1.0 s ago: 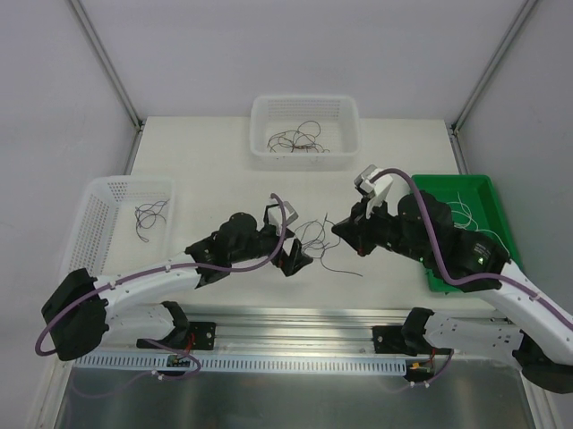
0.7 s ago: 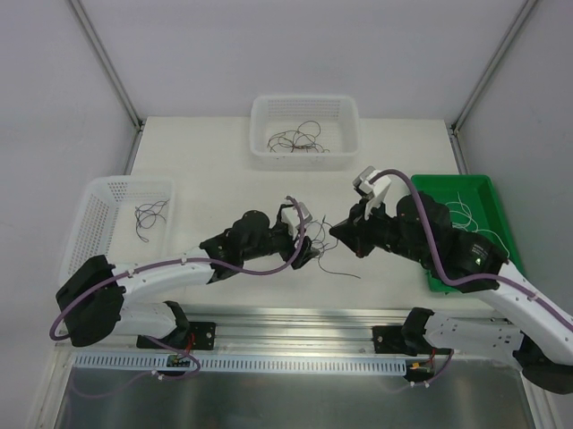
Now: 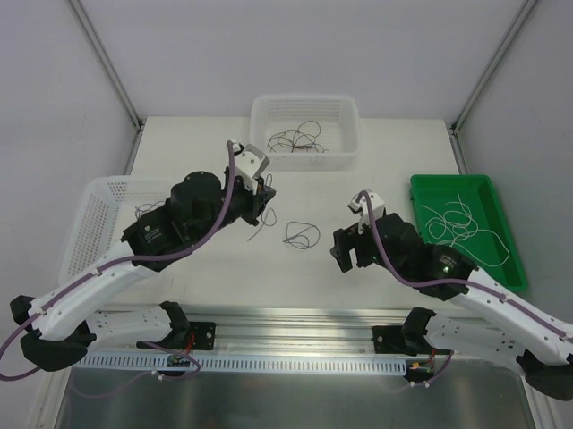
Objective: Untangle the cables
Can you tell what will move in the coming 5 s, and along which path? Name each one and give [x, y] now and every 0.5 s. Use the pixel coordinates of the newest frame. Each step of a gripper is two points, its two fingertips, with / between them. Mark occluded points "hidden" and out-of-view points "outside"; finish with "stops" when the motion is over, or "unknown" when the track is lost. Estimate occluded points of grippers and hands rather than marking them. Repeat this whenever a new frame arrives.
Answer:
thin dark cable: [263, 211] [223, 225] [156, 218] [127, 233] stops
thin dark looped cable: [301, 236] [301, 237] [301, 237] [301, 237] [301, 237] [301, 237] [301, 237] [300, 240] [270, 222] [206, 210] [148, 258]
robot's left gripper: [275, 190]/[276, 191] [210, 184]/[212, 184] [124, 192]/[125, 191] [98, 221]/[122, 203] [167, 204]/[199, 196] [250, 226]/[279, 230] [275, 234]/[301, 235] [291, 245]/[293, 245] [271, 222]/[272, 223] [157, 202]/[158, 201] [113, 243]/[138, 222]
robot's right gripper: [332, 250]/[358, 235] [317, 255]/[343, 241] [315, 268]/[342, 254] [320, 270]/[347, 256] [326, 268]/[354, 255] [345, 263]/[375, 255] [354, 266]/[384, 259] [357, 267]/[387, 260] [358, 268]/[388, 261] [360, 269]/[389, 262] [362, 270]/[392, 263]

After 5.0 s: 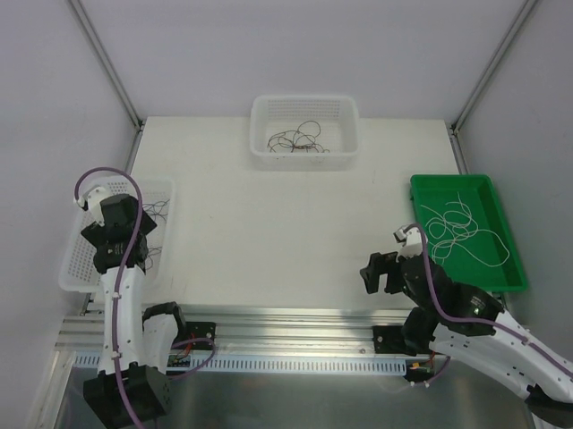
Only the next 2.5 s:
robot's left gripper: [113, 243]/[138, 222] [132, 227]/[168, 215] [132, 236]/[172, 235] [126, 258]/[165, 259] [123, 259]/[162, 258] [121, 260]/[160, 257]
robot's right gripper: [362, 270]/[392, 263] [403, 258]/[434, 256] [431, 261]/[461, 262] stops

